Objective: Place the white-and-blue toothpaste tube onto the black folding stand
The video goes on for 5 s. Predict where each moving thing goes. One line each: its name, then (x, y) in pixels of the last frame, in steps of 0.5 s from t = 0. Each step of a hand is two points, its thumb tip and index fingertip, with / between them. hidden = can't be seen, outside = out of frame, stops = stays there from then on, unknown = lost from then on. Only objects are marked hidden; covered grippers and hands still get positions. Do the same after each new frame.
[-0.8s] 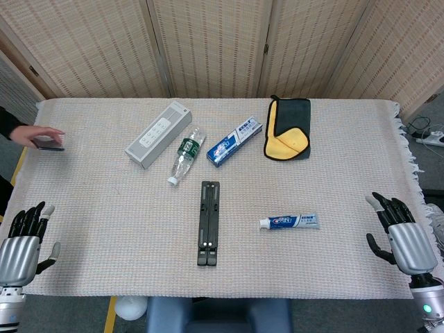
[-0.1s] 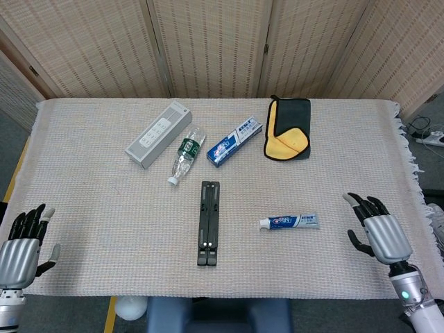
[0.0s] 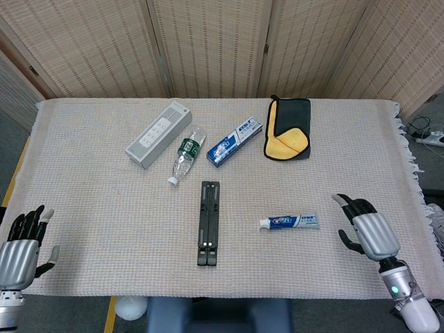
white-and-blue toothpaste tube: (290, 222) (290, 222) (290, 222) (288, 221) (283, 220) (250, 214) (212, 212) (182, 213) (170, 214) stops
left robot hand: (57, 247)/(52, 210) (55, 250)/(50, 213) (55, 250)/(51, 213) (54, 250)/(49, 214) (54, 249)/(49, 213) (74, 233)/(67, 194) (107, 224)/(96, 181) (128, 222)/(115, 178) (138, 224)/(125, 180) (139, 222)/(125, 180) (137, 220)/(122, 178)
right robot hand: (340, 231)/(333, 196) (305, 239)/(293, 207) (293, 233)/(285, 210) (287, 228)/(281, 211) (282, 226)/(276, 210) (252, 220)/(244, 206) (216, 219)/(205, 203) (187, 219)/(176, 203) (174, 220)/(166, 204) stops

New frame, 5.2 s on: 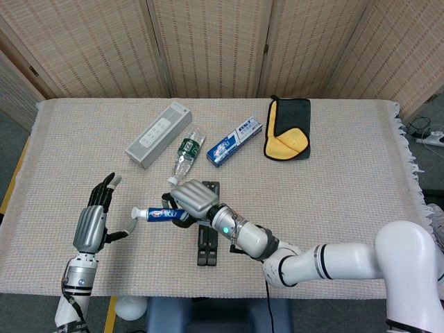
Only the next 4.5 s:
white-and-blue toothpaste tube: (167, 214) (167, 214) (168, 214) (169, 215) (168, 218) (169, 218) (203, 213) (246, 215) (254, 216) (255, 216)
left robot hand: (136, 219)/(120, 177) (135, 218)/(119, 176) (132, 217)/(115, 175) (131, 216)/(114, 174) (133, 216)/(117, 174) (136, 219)/(121, 176) (121, 212)/(108, 170) (94, 218)/(85, 177) (71, 222)/(59, 183) (50, 225)/(36, 187)
right robot hand: (173, 221)/(164, 205) (173, 220)/(165, 204) (174, 220)/(166, 204) (175, 221)/(166, 205) (173, 223)/(165, 208) (174, 223)/(166, 208) (207, 219)/(198, 203) (252, 219)/(240, 202) (286, 214)/(269, 189) (321, 207)/(305, 177)

